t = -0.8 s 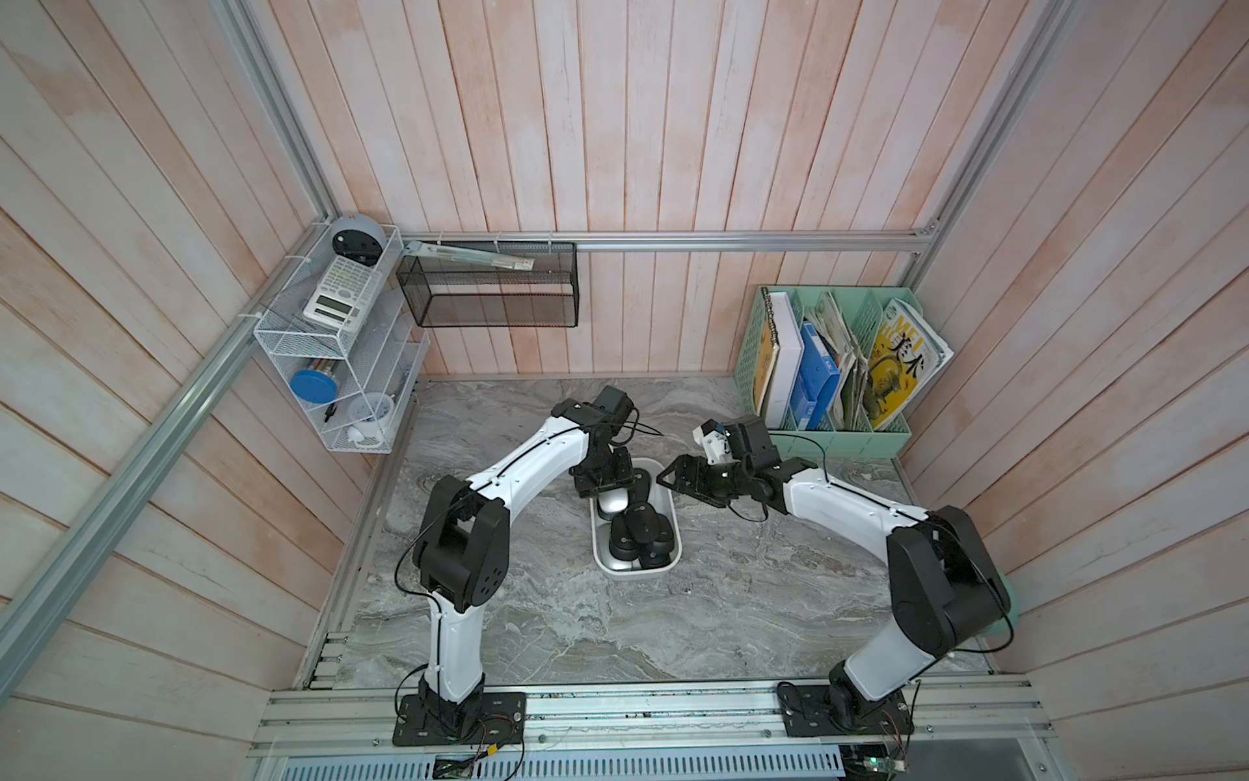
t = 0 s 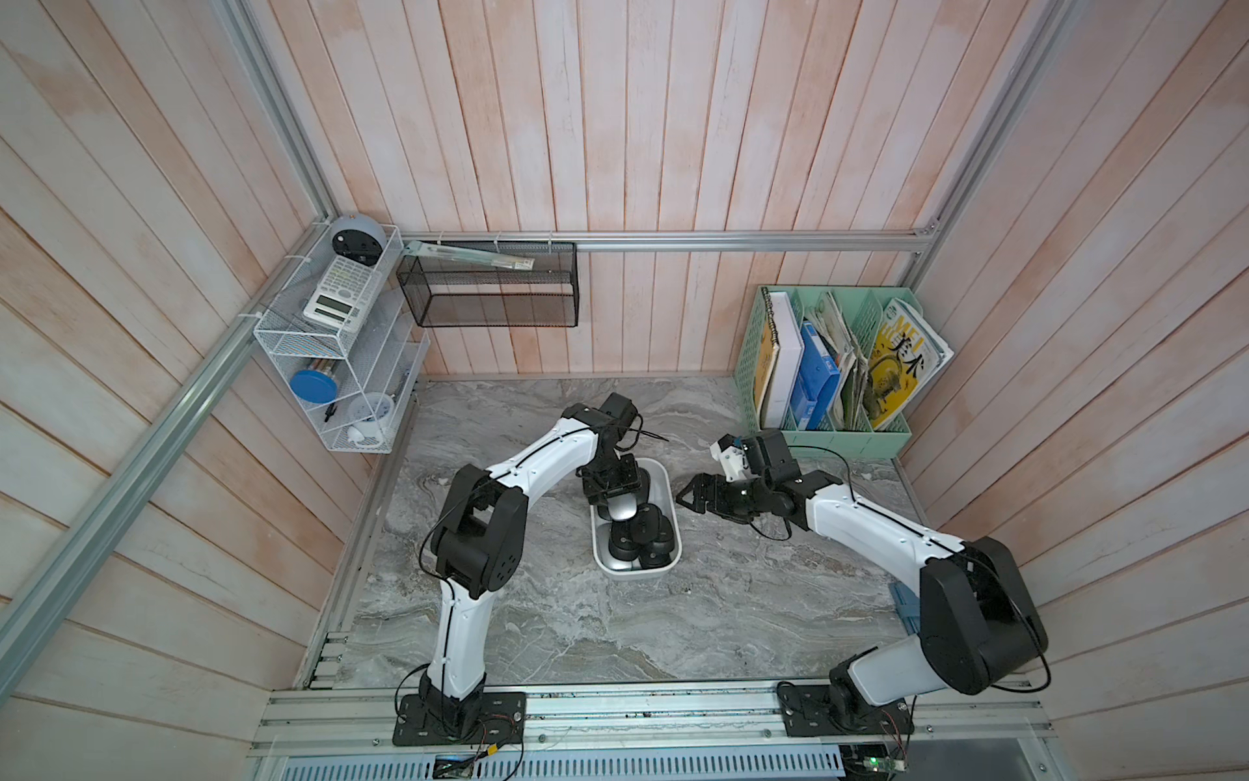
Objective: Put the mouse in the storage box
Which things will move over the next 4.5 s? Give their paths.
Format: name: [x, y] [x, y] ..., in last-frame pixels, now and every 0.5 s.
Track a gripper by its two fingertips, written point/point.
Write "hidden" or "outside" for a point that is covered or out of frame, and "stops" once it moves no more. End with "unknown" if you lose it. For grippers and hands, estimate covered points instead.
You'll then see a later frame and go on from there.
robot's left gripper: [611, 503]/[637, 496] [608, 506]/[638, 498] [601, 508]/[641, 496] [584, 490]/[630, 482] [506, 434]/[568, 427] [444, 472]/[499, 453] [425, 499]/[471, 479] [431, 490]/[477, 473] [446, 477]/[492, 466] [449, 478]/[496, 468]
robot's right gripper: [677, 499]/[707, 507] [679, 506]/[709, 514] [679, 506]/[709, 514] [684, 503]/[715, 512] [751, 437]/[799, 442] [775, 445]/[828, 456] [752, 472]/[802, 465] [761, 492]/[808, 485] [788, 481]/[836, 486] [787, 472]/[835, 477]

